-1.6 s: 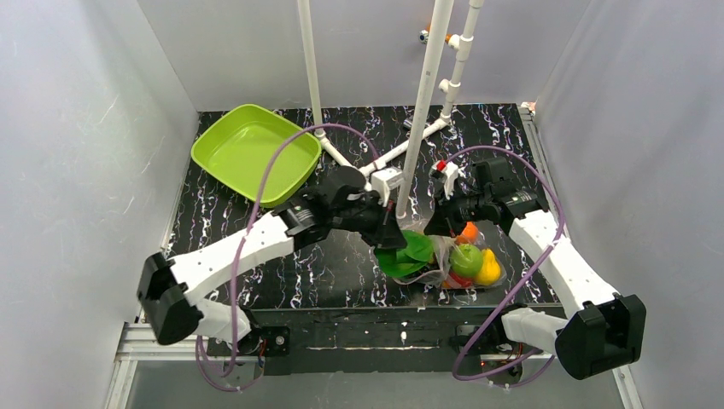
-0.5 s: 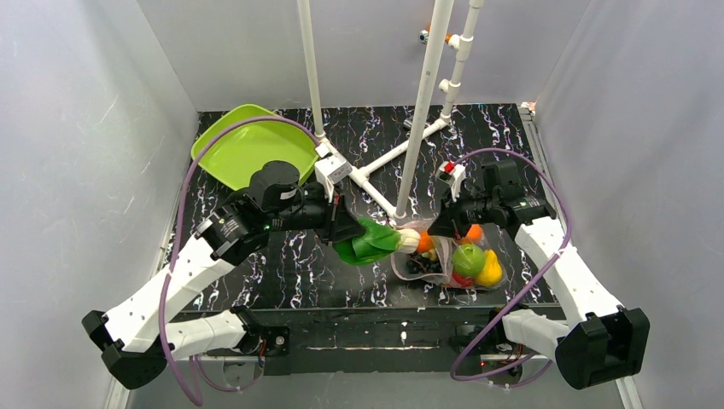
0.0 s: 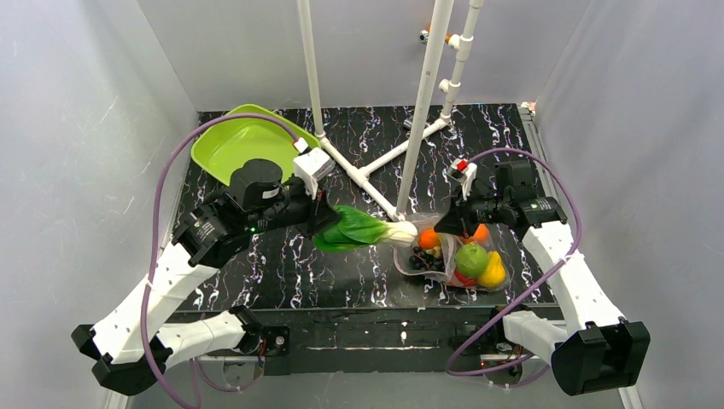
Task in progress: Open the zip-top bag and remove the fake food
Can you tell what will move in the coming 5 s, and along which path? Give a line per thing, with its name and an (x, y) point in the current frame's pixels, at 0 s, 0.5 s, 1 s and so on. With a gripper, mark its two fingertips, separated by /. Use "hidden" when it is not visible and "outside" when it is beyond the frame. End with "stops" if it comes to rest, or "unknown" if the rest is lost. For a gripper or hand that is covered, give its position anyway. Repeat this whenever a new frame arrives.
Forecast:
toy bok choy: (361, 230) (333, 208) (306, 186) (287, 164) (273, 150) (264, 151) (252, 164) (258, 169) (265, 172) stops
robot's left gripper: (341, 215)/(342, 216) (321, 198)/(322, 199) (300, 174)/(302, 174) (279, 143)/(281, 144) (263, 133)/(265, 133) (256, 138)/(262, 138) (245, 151)/(277, 140) (248, 148)/(280, 137) (269, 160)/(296, 148) (292, 189)/(313, 175) (313, 205)/(334, 197)

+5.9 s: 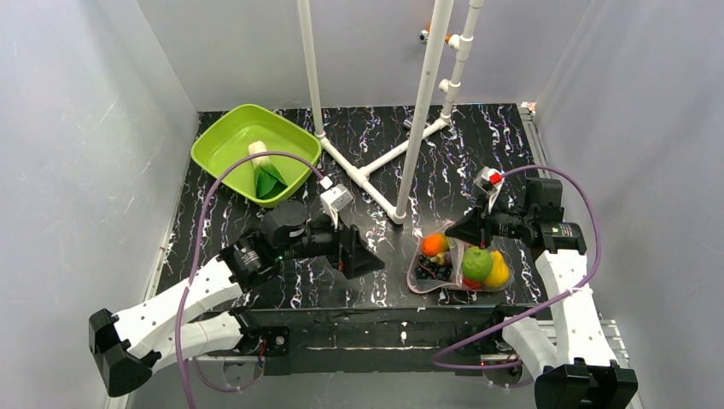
toy peach: (481, 238) (481, 238) (481, 238) (481, 238) (482, 239) (485, 239) (489, 240) (496, 240) (497, 240) (490, 242) (486, 244)
robot's left gripper: (367, 247)/(386, 262) (389, 262)/(407, 283) (416, 268)/(429, 284) (429, 258)/(439, 261) (410, 267)/(427, 268) (419, 266)/(438, 266) (417, 269)/(437, 268) (421, 267)/(428, 267) (420, 265)/(422, 265) (429, 264)/(430, 265) (425, 261)/(426, 261)

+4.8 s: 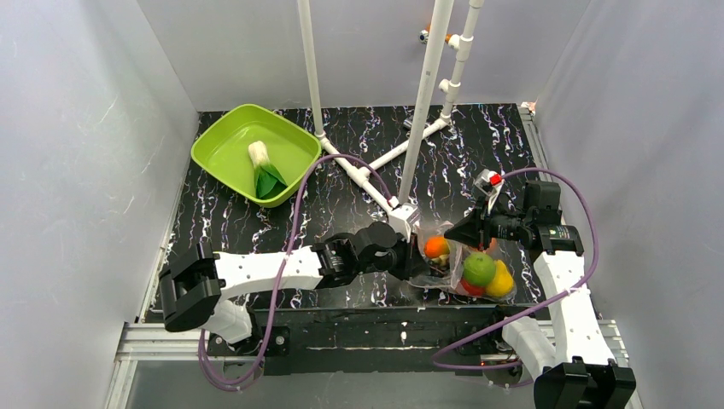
dark toy grapes: (433, 267) (433, 267) (433, 268) (433, 267) (431, 265) (431, 261) (430, 255) (430, 249) (428, 245) (426, 242) (424, 238)
clear zip-top bag: (462, 262) (460, 262) (460, 263) (461, 263) (462, 264) (466, 264) (462, 260) (457, 256) (454, 255) (450, 254) (447, 253)
toy orange: (436, 246) (436, 248) (436, 249) (436, 248) (439, 245) (442, 243) (443, 241) (443, 240) (441, 237) (437, 235) (434, 232)
green toy apple: (478, 269) (478, 268) (477, 268) (478, 268) (479, 268) (482, 268) (478, 269) (474, 270) (470, 271) (465, 272) (460, 273)
yellow toy pear: (499, 280) (498, 280) (498, 280) (498, 281) (500, 282) (502, 285) (496, 288) (490, 291) (483, 293) (475, 295) (467, 297)
red toy fruit: (472, 286) (470, 286) (469, 286) (469, 286) (469, 286) (471, 285) (466, 285) (462, 286) (456, 285) (450, 284) (445, 282)
robot's left gripper: (429, 266)/(431, 267) (425, 258)/(426, 259) (423, 265)/(424, 266) (417, 267)/(429, 271) (414, 265)/(434, 265) (420, 264)/(431, 263) (423, 257)/(424, 257) (428, 255)/(429, 255) (429, 253)/(430, 253) (428, 253)/(430, 253) (426, 241)/(428, 241)

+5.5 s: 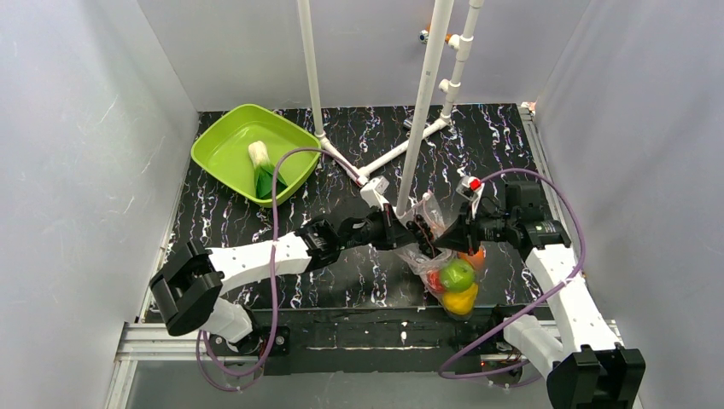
dark toy grapes: (422, 235) (421, 216) (414, 224) (410, 230) (408, 231) (408, 233) (408, 233) (408, 234) (408, 236) (402, 231) (388, 221)
clear zip-top bag: (443, 252) (432, 225) (430, 229) (429, 233) (428, 234) (428, 235) (428, 235) (429, 236) stops
toy orange: (431, 229) (420, 209) (417, 219) (416, 227) (416, 229) (416, 229) hidden hidden (421, 234) (418, 233) (414, 229)
green toy apple: (456, 275) (449, 237) (449, 237) (451, 240) (451, 240) (451, 240) (451, 240) (453, 239) stops
yellow toy pear: (459, 298) (450, 257) (453, 252) (456, 252) (457, 252) (457, 252) (459, 252) (462, 252) stops
red toy fruit: (439, 281) (435, 247) (439, 246) (441, 248) (441, 249) (441, 249) (442, 250) (444, 251) stops
toy peach: (473, 256) (451, 219) (443, 212) stops
robot's left gripper: (416, 234)/(418, 234) (422, 217)/(423, 217) (406, 236)/(410, 236) (399, 240)/(411, 238) (397, 239)/(413, 239) (403, 229)/(420, 231) (402, 227)/(419, 229) (405, 231)/(407, 231) (410, 227)/(412, 228) (407, 226)/(408, 226) (376, 212)/(378, 212)
robot's right gripper: (435, 240)/(435, 240) (442, 198)/(442, 198) (427, 233)/(427, 233) (425, 233)/(425, 233) (423, 235)/(423, 235) (423, 235)/(423, 235) (423, 235)/(423, 235) (423, 235)/(423, 235) (425, 231)/(425, 231) stops

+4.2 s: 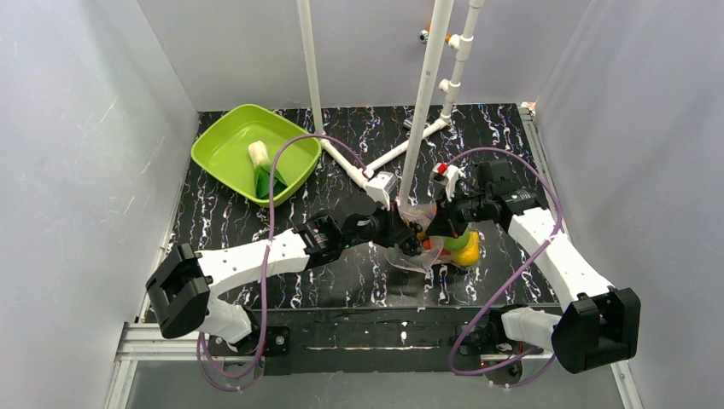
dark toy grapes: (408, 237) (398, 227) (373, 217) (338, 208) (302, 198) (292, 193) (286, 190) (281, 181) (278, 163) (286, 150) (290, 145)
robot's left gripper: (412, 231)/(414, 232) (401, 218)/(403, 218) (363, 211)/(364, 212) (321, 202)/(324, 202) (293, 186)/(295, 185) (284, 181)/(287, 180) (280, 180)/(282, 179) (275, 161)/(277, 160) (258, 156)/(274, 142) (255, 162)/(275, 140) (303, 191)/(323, 177)

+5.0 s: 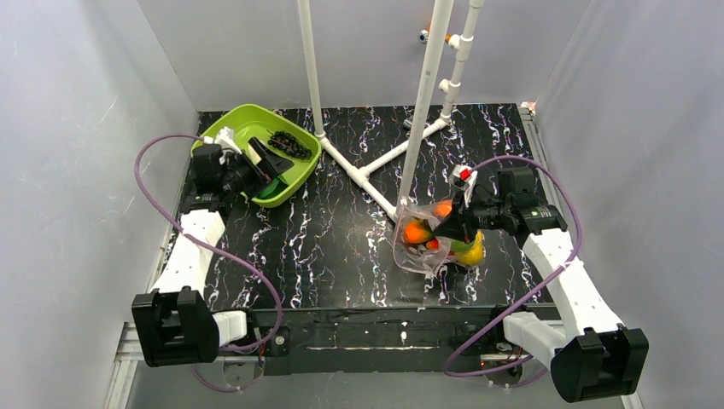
yellow toy pear: (469, 251) (471, 251) (472, 251) (472, 251) (472, 254) (473, 265) stops
toy peach: (446, 210) (445, 210) (445, 210) (445, 210) (447, 213) (455, 223) (463, 229) (470, 229) stops
robot's left gripper: (276, 181)/(293, 161) (332, 218)/(353, 213) (367, 243)/(388, 244) (395, 248)/(417, 254) (419, 241)/(435, 241) (402, 230)/(415, 227) (413, 230)/(426, 230) (416, 227)/(430, 227) (417, 224)/(434, 222) (422, 227)/(434, 223) (430, 219)/(439, 216)
robot's right gripper: (433, 230)/(433, 230) (434, 231)/(434, 231) (435, 232)/(435, 232) (434, 232)/(434, 232) (434, 232)/(434, 232) (426, 245)/(426, 245) (422, 255)/(423, 247) (448, 224)/(456, 213) (441, 218)/(450, 213) (442, 219)/(444, 218) (443, 218)/(444, 217)

